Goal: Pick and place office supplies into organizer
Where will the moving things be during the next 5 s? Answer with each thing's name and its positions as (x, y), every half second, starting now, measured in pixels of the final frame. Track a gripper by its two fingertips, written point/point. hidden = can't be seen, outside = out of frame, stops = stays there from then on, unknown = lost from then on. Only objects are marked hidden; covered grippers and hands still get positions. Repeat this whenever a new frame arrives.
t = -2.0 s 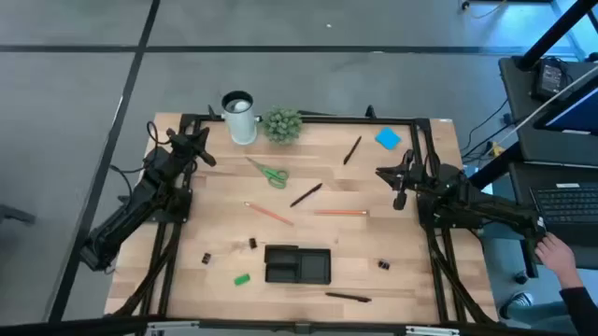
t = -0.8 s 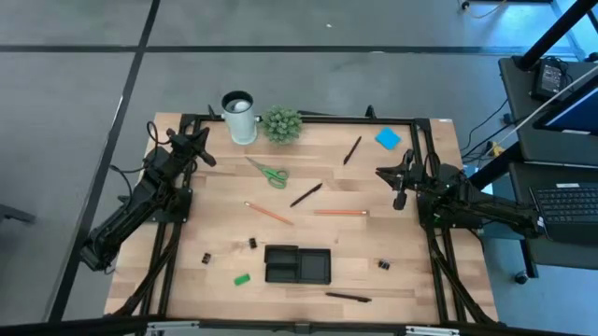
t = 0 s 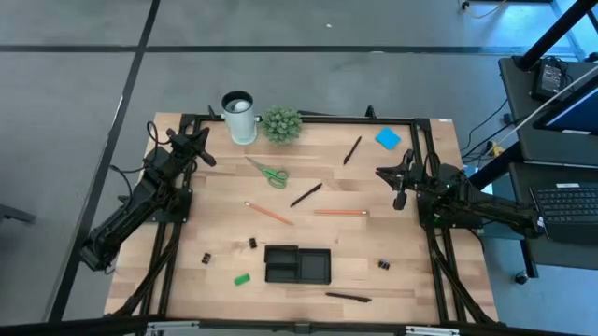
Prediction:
robot's left gripper: (209, 128)/(210, 129) (209, 128)/(210, 129) (209, 128)/(210, 129) (209, 128)/(210, 129) (209, 128)/(210, 129) (210, 128)/(210, 129) (225, 141)/(229, 148) (251, 149)/(254, 159) (261, 150)/(261, 158) (260, 160)/(260, 163) (260, 167)/(260, 167)

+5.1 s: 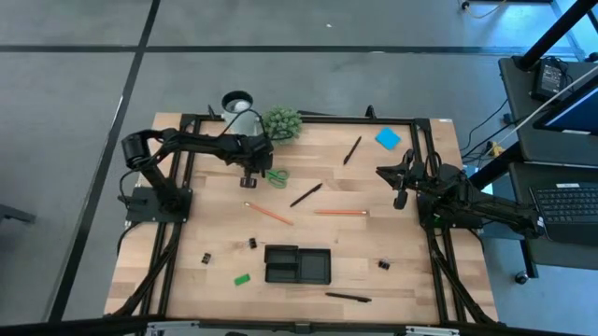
green scissors: (269, 174) (271, 174) (275, 179) (287, 186) (291, 179) (295, 173) stops
robot's left gripper: (260, 167)/(260, 167) (260, 169)/(260, 169) (263, 174)/(263, 174) (275, 182)/(275, 182) (280, 177)/(280, 177) stops
robot's right gripper: (376, 171)/(377, 168) (376, 171)/(377, 168) (376, 171)/(377, 169) (369, 175)/(369, 172) (348, 164)/(348, 161) (324, 168)/(324, 165) (309, 165)/(309, 162) (311, 166)/(312, 152) (316, 172)/(314, 159) (315, 181)/(311, 169) (315, 181)/(311, 169)

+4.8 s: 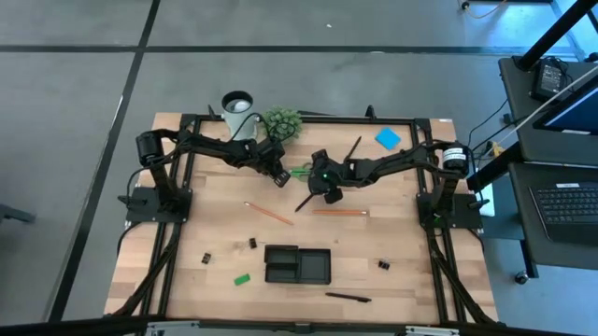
robot's left gripper: (281, 175)/(281, 175) (282, 175)/(282, 175) (282, 176)/(282, 176) (282, 177)/(282, 177) (282, 179)/(282, 179) (282, 179)/(282, 179) (284, 179)/(284, 179) (285, 177)/(285, 177) (288, 173)/(288, 173) (281, 170)/(281, 170) (253, 175)/(253, 175)
robot's right gripper: (314, 180)/(311, 168) (313, 179)/(309, 168) (311, 175)/(309, 169) (312, 178)/(310, 172) (314, 182)/(312, 177) (314, 186)/(313, 180) (316, 189)/(315, 184) (316, 189)/(316, 187) (316, 184)/(316, 182) (322, 167)/(322, 165) (324, 176)/(323, 175)

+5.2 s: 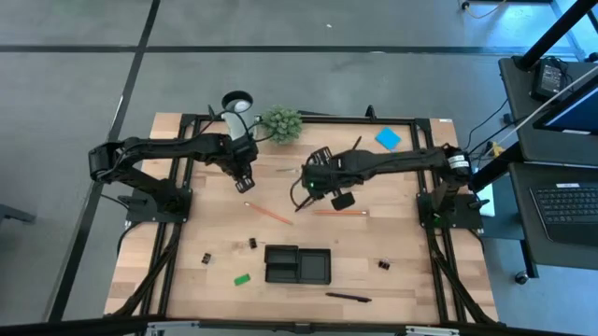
green scissors: (304, 172) (299, 204) (288, 218) (294, 236) (299, 245) (299, 235) (297, 240) (295, 243) stops
robot's right gripper: (324, 181)/(324, 179) (327, 213)/(326, 211) (318, 226)/(317, 224) (326, 246)/(325, 245) (330, 245)/(329, 244) (320, 230)/(319, 230) (318, 232)/(316, 232) (313, 236)/(311, 236) (313, 240)/(311, 240) (313, 234)/(311, 234) (311, 232)/(309, 231)

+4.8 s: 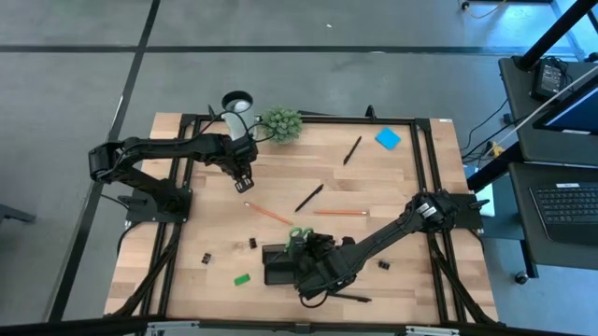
green scissors: (292, 242) (292, 242) (292, 245) (290, 248) (288, 250) (287, 252) stops
robot's right gripper: (312, 233)/(310, 232) (313, 235)/(309, 235) (311, 239)/(307, 239) (304, 251)/(300, 251) (300, 255)/(297, 254) (301, 255)/(295, 255) (291, 254)/(286, 251) (294, 251)/(292, 242) (313, 208)/(313, 199) (307, 171)/(307, 162) (305, 180)/(306, 172)

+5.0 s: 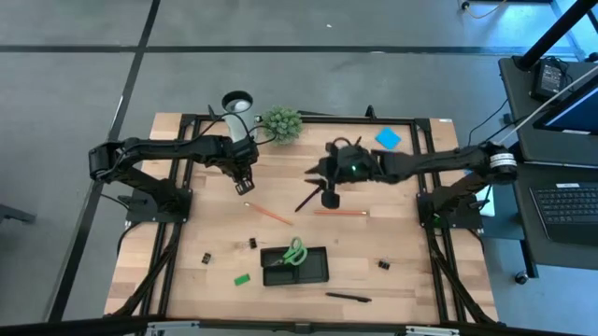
black pen: (309, 198) (309, 198) (309, 198) (309, 198) (310, 195) (316, 182) (320, 174) stops
orange pencil: (269, 214) (269, 214) (269, 214) (269, 214) (270, 212) (272, 205) stops
robot's left gripper: (245, 173)/(246, 175) (246, 173)/(247, 174) (247, 184)/(246, 191) (249, 195)/(246, 202) (247, 200)/(245, 207) stops
robot's right gripper: (305, 180)/(306, 172) (311, 200)/(311, 194) (301, 208)/(301, 201) (300, 211)/(300, 205) (300, 218)/(300, 212) (304, 219)/(304, 213) (304, 211)/(305, 205) (303, 202)/(303, 195) (302, 204)/(302, 198) stops

